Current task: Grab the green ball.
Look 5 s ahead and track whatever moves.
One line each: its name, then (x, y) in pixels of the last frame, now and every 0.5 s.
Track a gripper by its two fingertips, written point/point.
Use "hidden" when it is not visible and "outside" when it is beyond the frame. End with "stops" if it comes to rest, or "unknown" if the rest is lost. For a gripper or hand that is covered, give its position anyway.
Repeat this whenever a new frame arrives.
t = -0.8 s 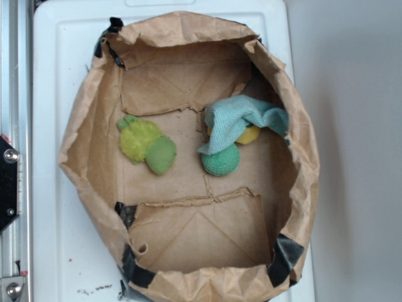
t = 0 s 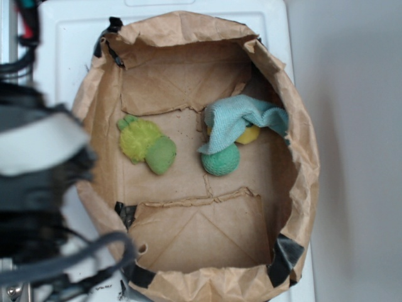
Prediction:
light blue cloth: (242, 121) (242, 121) (242, 121) (242, 121) (242, 121) (242, 121) (242, 121) (243, 122) (245, 123) (257, 138) (267, 152)
black robot gripper: outside outside (160, 133)/(213, 204) (198, 135)/(248, 204) (195, 135)/(248, 208) (193, 136)/(241, 202) (199, 137)/(237, 190) (206, 140)/(236, 180) (212, 143)/(235, 176) (232, 153)/(254, 183) (253, 154)/(275, 187)

